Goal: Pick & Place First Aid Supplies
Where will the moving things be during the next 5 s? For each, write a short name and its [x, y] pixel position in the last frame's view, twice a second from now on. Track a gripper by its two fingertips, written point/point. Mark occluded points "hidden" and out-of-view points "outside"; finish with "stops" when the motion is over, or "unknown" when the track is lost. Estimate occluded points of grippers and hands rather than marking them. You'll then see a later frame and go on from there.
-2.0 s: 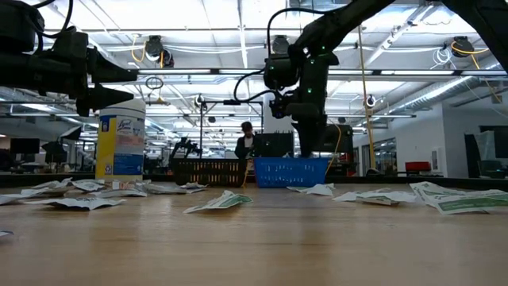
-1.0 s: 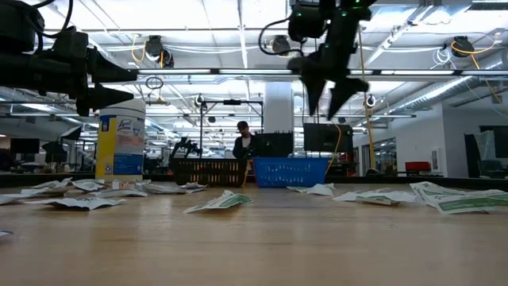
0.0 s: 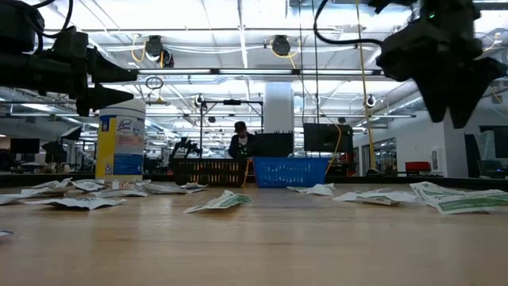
white gauze packet: hidden hidden hidden [484, 181] [470, 160] [431, 114] [353, 84] [274, 54] [227, 37] hidden hidden
robot's left gripper: [134, 96]/[137, 77] [134, 96]/[137, 77] [134, 96]/[137, 77] [134, 96]/[137, 77] [134, 96]/[137, 77] [134, 96]/[137, 77] [134, 96]/[137, 77] [134, 96]/[137, 77] [136, 67]/[128, 42] outside outside
robot's right gripper: [440, 115]/[457, 118] [493, 145]/outside outside outside [506, 161]/[506, 161] [462, 112]/[462, 112] [445, 105]/[445, 105] [306, 81]/[306, 81] [198, 34]/[198, 34] [188, 1]/[188, 1] outside

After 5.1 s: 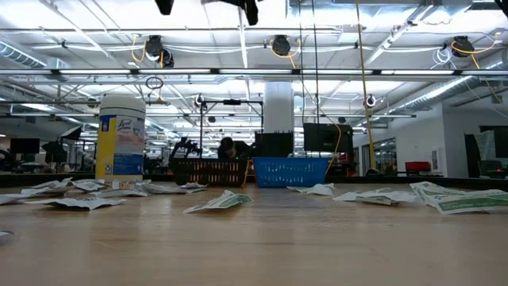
white gauze packet: hidden hidden hidden [199, 46] [206, 115] hidden hidden hidden hidden hidden hidden
robot's left gripper: outside outside outside [208, 46]/[208, 46] [220, 122]/[220, 122] [225, 159]/[225, 159] [222, 152]/[223, 153] [240, 64]/[242, 53] outside outside outside
robot's right gripper: outside outside outside outside outside outside outside outside outside [309, 37]/[317, 51] [308, 135]/[328, 142]

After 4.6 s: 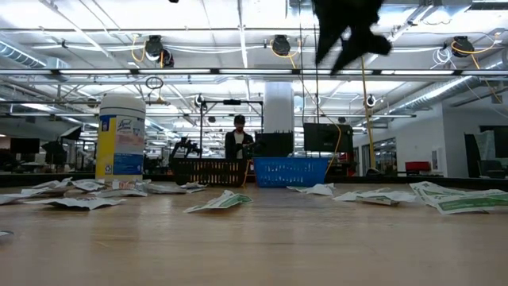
crinkled white packet: [319, 190] [319, 190] [318, 189] [315, 189] [314, 190] [313, 190] [312, 191] [311, 190] [310, 190] [300, 144] [282, 70]
robot's right gripper: [317, 60]/[328, 70] [311, 151]/[332, 158] [314, 183]/[336, 187] [334, 191]/[341, 192] [332, 171]/[332, 171] [322, 112]/[322, 112] [294, 92]/[304, 102] [298, 129]/[308, 135] [304, 190]/[315, 189] [311, 190]/[312, 190] [288, 72]/[288, 72]

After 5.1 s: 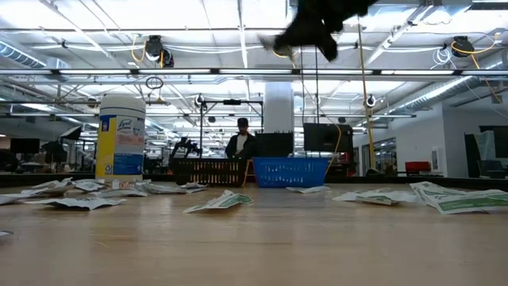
crinkled white packet: [275, 45] hidden hidden hidden hidden hidden [219, 53] [190, 98] [195, 130] hidden hidden
robot's left gripper: outside outside outside outside outside outside [225, 45]/[225, 45] [201, 97]/[201, 97] [201, 130]/[201, 130] [221, 161]/[221, 161] [221, 155]/[219, 157]
robot's right gripper: [280, 48]/[280, 48] outside outside outside outside outside outside outside stops

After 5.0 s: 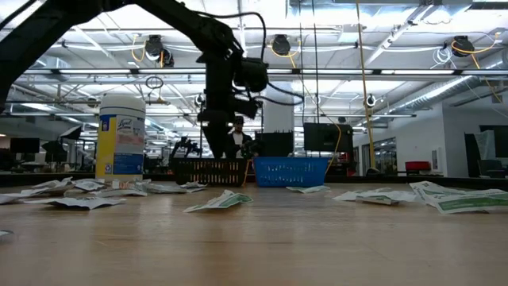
white and green packet: [372, 193] [372, 193] [372, 193] [372, 193] [372, 193] [372, 193] [369, 189] [355, 172] hidden hidden hidden
robot's left gripper: [221, 155]/[219, 157] [255, 69]/[257, 59] outside outside outside outside outside outside outside outside outside
robot's right gripper: outside outside outside [361, 39]/[354, 54] [386, 117]/[364, 120] [394, 175]/[368, 171] [389, 193]/[381, 192] [358, 147]/[358, 147] outside outside outside

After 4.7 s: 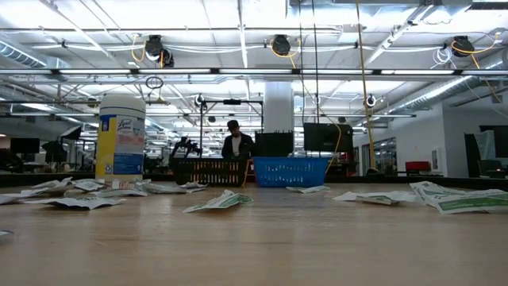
white and green packet: hidden hidden hidden hidden [175, 35] [175, 81] hidden hidden hidden hidden hidden
robot's left gripper: outside outside outside outside [189, 34]/[189, 34] [180, 87]/[180, 87] [174, 123]/[174, 123] [202, 135]/[202, 135] [214, 164]/[214, 164] [213, 162]/[213, 162] [242, 96]/[245, 89]

